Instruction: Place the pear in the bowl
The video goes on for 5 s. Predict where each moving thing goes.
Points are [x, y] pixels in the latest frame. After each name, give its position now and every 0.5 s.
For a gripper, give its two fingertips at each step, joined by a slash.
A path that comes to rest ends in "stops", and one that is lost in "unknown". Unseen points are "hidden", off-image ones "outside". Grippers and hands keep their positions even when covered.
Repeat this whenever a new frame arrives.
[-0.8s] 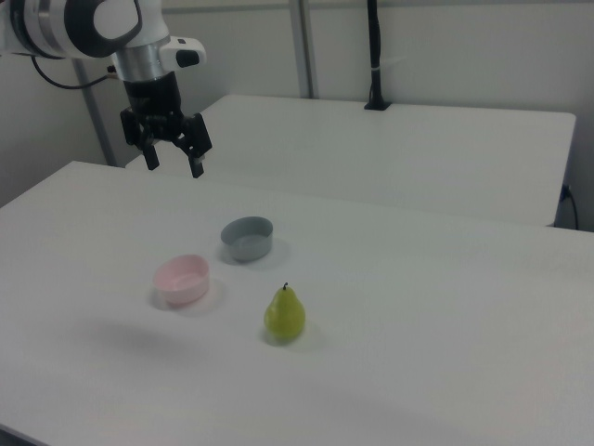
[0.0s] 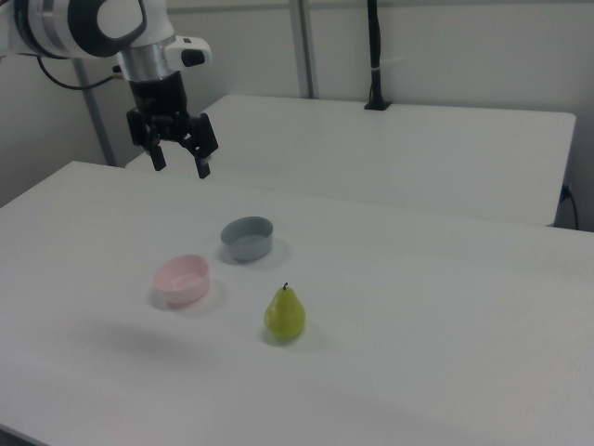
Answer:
green pear: [285, 315] [285, 315] [285, 315] [285, 315] [285, 315] [282, 296] [277, 263] [272, 229] [246, 209] [198, 203] [150, 197]
gripper: [204, 176]/[163, 169] [245, 193]/[201, 188] [274, 235]/[229, 230] [294, 277]/[250, 271] [304, 311]/[262, 306] [304, 320]/[264, 314] [302, 314]/[269, 311] [297, 249]/[262, 246] [280, 212]/[244, 209] [220, 200]/[188, 198] [163, 205]/[133, 203]

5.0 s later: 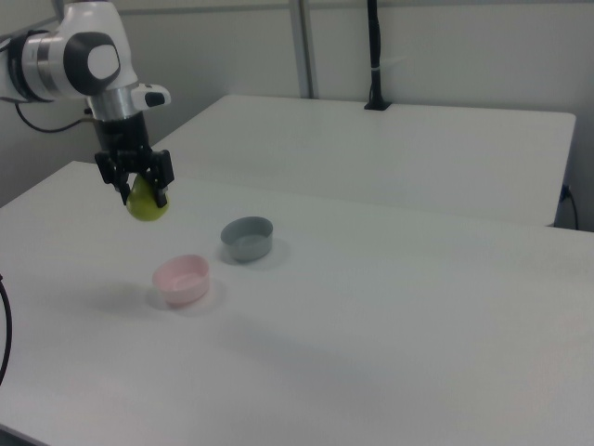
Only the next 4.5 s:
green pear: [146, 197] [159, 233] [168, 252] [175, 258] [179, 260] [182, 264] [182, 268] stops
gripper: [162, 207]/[132, 205] [174, 247]/[145, 245] [182, 258]/[154, 255] [189, 266]/[160, 264] [196, 271]/[168, 268] [195, 269]/[167, 266] [197, 267]/[162, 264] [194, 253]/[159, 250] [186, 201]/[150, 197] [196, 190]/[161, 183]

